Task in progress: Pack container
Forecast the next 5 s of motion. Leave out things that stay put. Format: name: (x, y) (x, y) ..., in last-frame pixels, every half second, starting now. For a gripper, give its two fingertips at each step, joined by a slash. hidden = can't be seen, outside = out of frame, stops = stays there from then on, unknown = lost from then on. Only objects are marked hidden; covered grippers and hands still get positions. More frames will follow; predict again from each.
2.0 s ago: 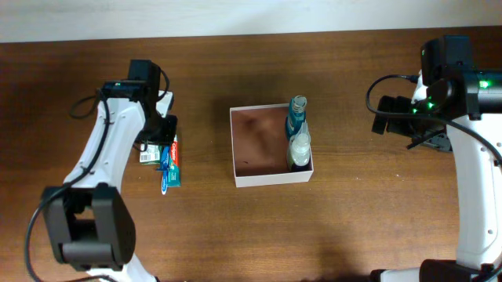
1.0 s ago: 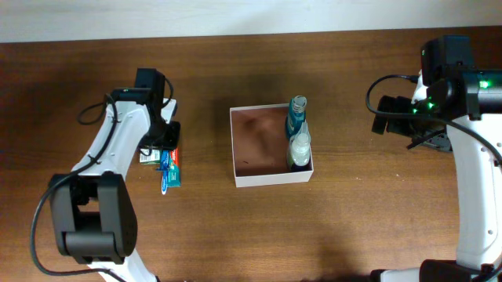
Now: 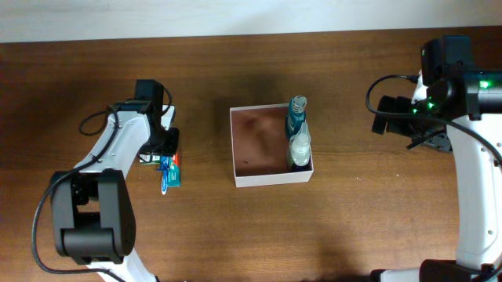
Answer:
blue razor: (165, 154) (165, 154) (165, 154) (165, 154) (165, 154) (165, 153) (166, 149) (167, 139) (209, 128) (242, 138) (255, 142)
robot's left gripper: (158, 149)/(171, 151) (161, 148)/(170, 149) (164, 148)/(172, 148) (164, 146)/(172, 146) (165, 146)/(173, 147) (166, 150)/(172, 151) (168, 150)/(169, 150) (168, 138)/(169, 138) (211, 124)/(213, 123) (249, 130)/(251, 130) (256, 134)/(258, 134)

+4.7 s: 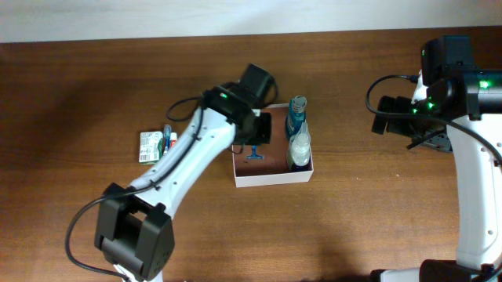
blue razor: (254, 142) (255, 143) (255, 144) (254, 148) stops
robot's left gripper: (255, 135)/(257, 135) (256, 131)/(258, 131) (254, 139)/(255, 138) (251, 143)/(253, 143) (246, 145)/(255, 145) (214, 112)/(224, 111) (159, 117)/(172, 115) (162, 140)/(176, 138) (165, 146)/(181, 144) (167, 151)/(181, 149) (168, 149)/(182, 147)

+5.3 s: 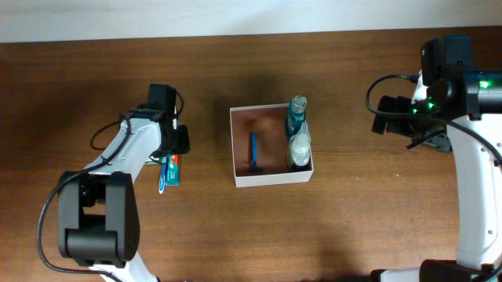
blue razor: (254, 152) (254, 152) (254, 152) (254, 152) (254, 152) (254, 152) (254, 152) (254, 152) hidden hidden (269, 151)
red and teal toothpaste tube: (173, 159) (173, 159) (174, 159) (175, 157) (181, 148) (219, 136) (248, 137) (253, 143) (251, 147) stops
robot's left gripper: (168, 149)/(182, 147) (169, 153)/(182, 151) (171, 154)/(179, 152) (174, 153)/(176, 153) (179, 140)/(182, 140) (226, 118)/(228, 118) (250, 126)/(253, 126) (253, 133)/(255, 133) (251, 138)/(253, 137) (249, 138)/(255, 138) (249, 133)/(255, 133)

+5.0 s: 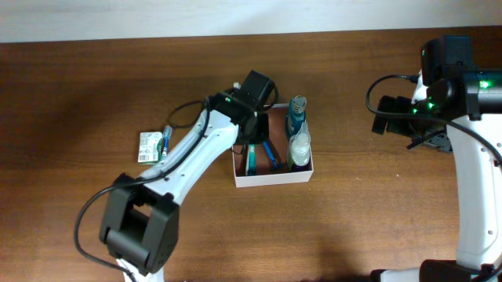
robot's left gripper: (249, 133)/(255, 133) (185, 123)/(191, 122) (155, 135)/(164, 134) (161, 153)/(169, 152) (162, 160)/(171, 159) (159, 156)/(169, 156) (164, 154)/(174, 154) (165, 156)/(174, 156) (156, 156)/(169, 157) (161, 157)/(174, 158) (162, 158)/(175, 160)

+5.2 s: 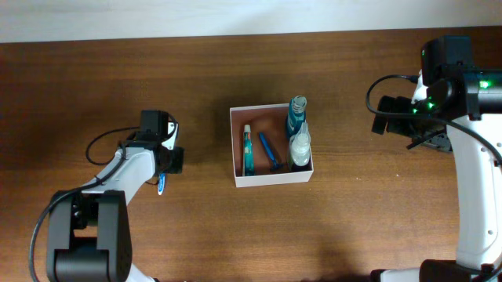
blue and white toothbrush: (164, 160) (166, 158) (171, 152) (193, 129) (220, 123) (240, 123) (247, 129) (248, 134) (248, 136) (249, 141) (249, 144)
robot's left gripper: (163, 161)/(174, 162) (168, 161)/(170, 161) (170, 150)/(172, 150) (194, 130)/(196, 130) (221, 124)/(223, 124) (242, 118)/(245, 118) (249, 129)/(251, 128) (246, 135)/(249, 134) (245, 137)/(248, 137) (250, 140)/(253, 139) (250, 146)/(253, 146)

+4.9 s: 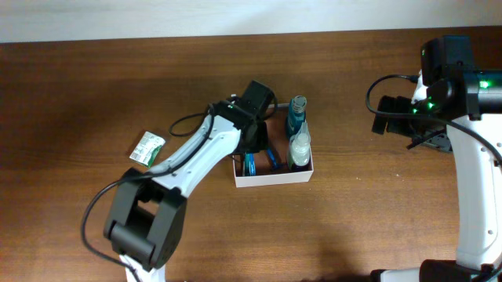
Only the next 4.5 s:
robot's left gripper: (250, 144)/(253, 144) (250, 146)/(253, 146) (246, 147)/(257, 146) (233, 111)/(245, 112) (160, 117)/(179, 117) (134, 145)/(162, 144) (130, 151)/(165, 153) (136, 151)/(169, 155) (149, 150)/(179, 154) (150, 150)/(175, 149)

